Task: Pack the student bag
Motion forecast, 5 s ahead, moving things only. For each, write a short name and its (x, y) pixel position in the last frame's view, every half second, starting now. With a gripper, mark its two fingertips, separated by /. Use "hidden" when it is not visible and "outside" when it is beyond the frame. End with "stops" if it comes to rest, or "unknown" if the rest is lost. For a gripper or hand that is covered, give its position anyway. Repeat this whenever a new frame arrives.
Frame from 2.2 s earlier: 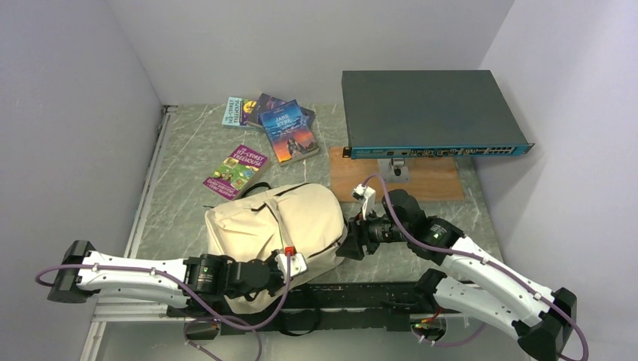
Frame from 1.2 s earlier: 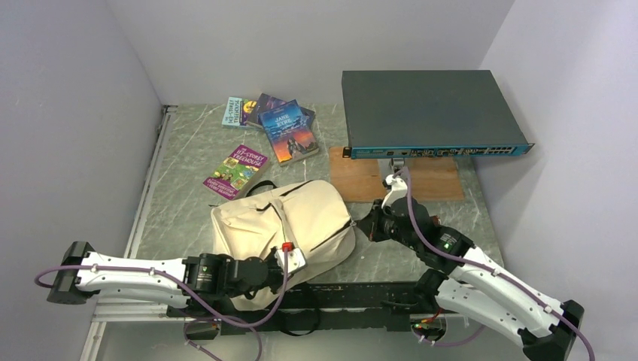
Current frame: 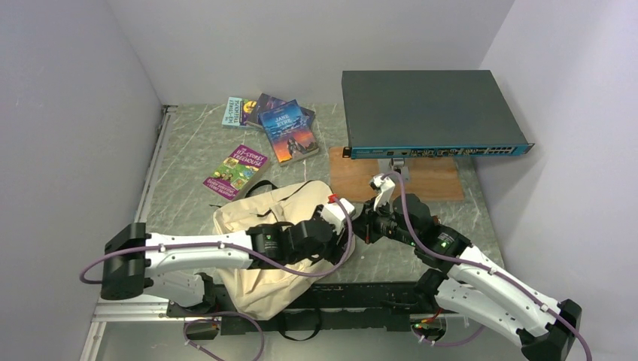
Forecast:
cream canvas backpack: (281, 244) (282, 245) (294, 254) (299, 252) (299, 252) (304, 253) (315, 257) (318, 256) (321, 259) (323, 262) (325, 262)
robot's left gripper: (333, 230)/(349, 245) (339, 239)/(339, 239) (339, 261)/(339, 261) (332, 242)/(348, 264) (347, 235)/(357, 245) (356, 252)/(356, 252) (335, 266)/(343, 283) (343, 223)/(365, 243) (365, 250)/(365, 250) (367, 267)/(367, 267) (363, 272)/(373, 295)
robot's right gripper: (347, 225)/(347, 224) (352, 224)/(352, 224) (365, 210)/(365, 210) (360, 216)/(360, 215) (355, 219)/(356, 219) (368, 210)/(368, 210) (374, 204)/(374, 204) (365, 206)/(365, 206) (371, 206)/(372, 206) (379, 211)/(380, 210) (379, 207)/(379, 207)

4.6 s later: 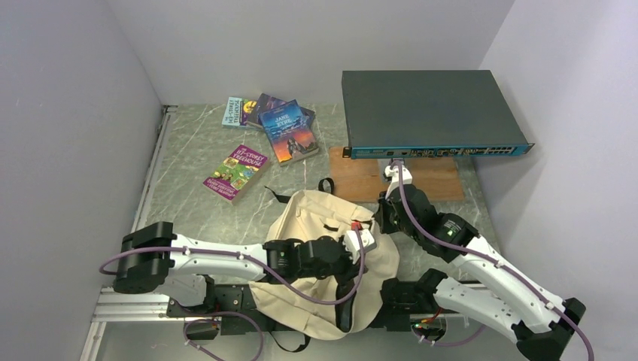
robot's left gripper: (367, 272)/(367, 272) (355, 254)/(367, 273) (360, 259)/(371, 275) (368, 269)/(368, 269) (366, 268)/(366, 268) (372, 275)/(372, 275) (359, 248)/(372, 263) (357, 214)/(375, 222) (374, 210)/(378, 212) (352, 204)/(352, 204) (336, 210)/(351, 214)
robot's right gripper: (377, 214)/(377, 214) (379, 203)/(379, 203) (376, 203)/(376, 203) (375, 203)/(375, 203) (377, 207)/(396, 209) (378, 232)/(388, 235) (378, 231)/(378, 231) (375, 231)/(376, 231) stops

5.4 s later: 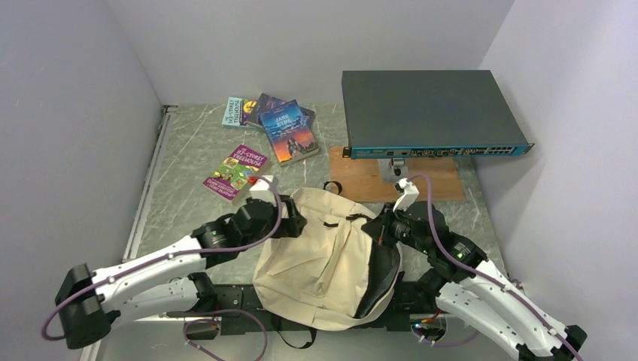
cream canvas backpack: (328, 261) (295, 248) (261, 235) (237, 228) stops
blue and orange Jane Eyre book: (289, 133) (289, 133) (289, 133) (289, 133) (289, 133) (289, 133) (289, 133) (289, 133) (291, 134) (275, 132) (262, 147)
robot's left gripper: (279, 218)/(305, 219) (264, 225)/(274, 225) (205, 198)/(205, 198) (155, 214)/(164, 207) (164, 203)/(187, 188) (214, 151)/(232, 140) (250, 121)/(266, 110) (269, 137)/(280, 126) (277, 133)/(280, 129) (259, 129)/(262, 124) (249, 147)/(251, 141)
robot's right gripper: (363, 226)/(364, 226) (357, 226)/(358, 226) (322, 222)/(322, 222) (261, 205)/(261, 204) (245, 216)/(256, 208) (280, 215)/(305, 196) (320, 203)/(346, 188) (330, 198)/(357, 183) (333, 197)/(361, 183) (329, 197)/(357, 182) (289, 172)/(314, 147)

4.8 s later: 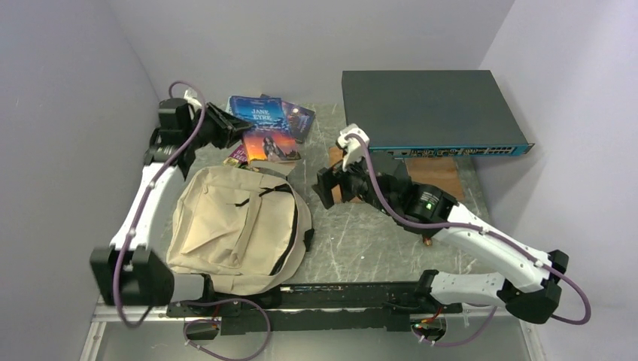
blue and orange Jane Eyre book: (264, 132) (257, 172) (265, 180) (287, 186) (321, 203) (340, 215) (344, 222) (328, 228) (293, 220) (257, 213) (231, 212)
robot's left gripper: (249, 130)/(252, 124) (249, 173)/(252, 166) (252, 179)/(255, 172) (256, 176)/(264, 160) (266, 193)/(288, 196) (287, 224)/(298, 228) (289, 226)/(294, 228) (262, 202)/(262, 202) (242, 187)/(242, 187) (241, 185)/(241, 185) (234, 181)/(234, 181)
robot's right gripper: (313, 185)/(340, 166) (251, 206)/(268, 173) (264, 198)/(277, 178) (281, 192)/(287, 186) (332, 208)/(338, 203) (354, 218)/(360, 214) (353, 221)/(360, 217) (337, 235)/(343, 231) (293, 211)/(299, 211) (259, 213)/(265, 215) (229, 216)/(234, 218)

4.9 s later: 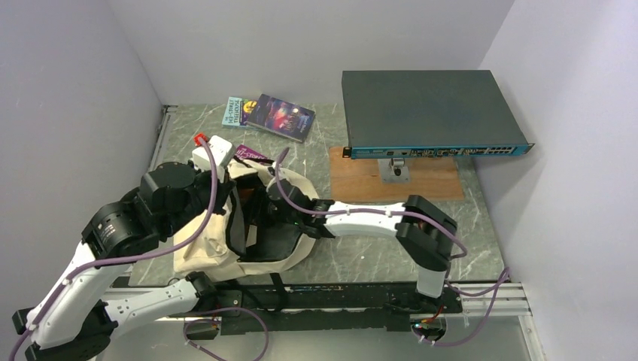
dark purple book: (281, 118) (281, 118) (281, 118) (281, 118) (281, 118) (281, 118) (281, 118) (280, 118) (269, 119) (231, 121) (248, 164)
robot's left gripper: (235, 181)/(235, 181) (224, 184)/(224, 184) (204, 190)/(204, 190) (207, 180)/(207, 180) (267, 222)/(273, 222) (242, 159)/(264, 148) (257, 145)/(270, 126) (273, 131)/(277, 120) (264, 127)/(264, 125) (221, 127)/(222, 124) (236, 175)/(237, 172)
robot's right gripper: (234, 217)/(239, 218) (214, 214)/(226, 214) (229, 216)/(256, 205) (260, 190)/(288, 170) (270, 179)/(299, 158) (302, 173)/(333, 153) (309, 179)/(339, 160) (317, 177)/(348, 159) (317, 178)/(348, 160) (302, 192)/(330, 167) (273, 207)/(291, 172)

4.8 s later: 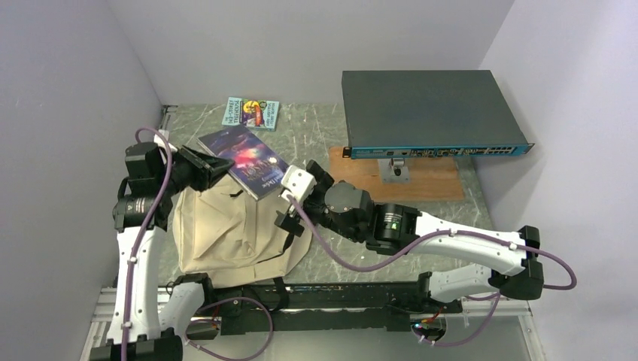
dark purple book: (245, 161) (252, 169) (253, 179) (270, 202) (305, 214) (340, 225) (320, 213) (280, 213) (251, 217) (234, 218) (231, 218)
robot's left gripper: (231, 165)/(232, 161) (237, 178)/(238, 174) (235, 183)/(237, 172) (213, 185)/(230, 175) (281, 211)/(303, 214) (283, 206)/(288, 207) (240, 197)/(240, 197) (220, 197)/(220, 197) (225, 196)/(225, 196) (224, 198)/(224, 198) (220, 201)/(220, 201)
robot's right gripper: (278, 209)/(298, 175) (260, 215)/(270, 181) (267, 192)/(269, 188) (305, 219)/(308, 213) (365, 228)/(369, 223) (368, 233)/(372, 228) (328, 231)/(332, 226) (285, 214)/(290, 212) (255, 216)/(260, 215) (229, 214)/(234, 213) (238, 225)/(261, 215)

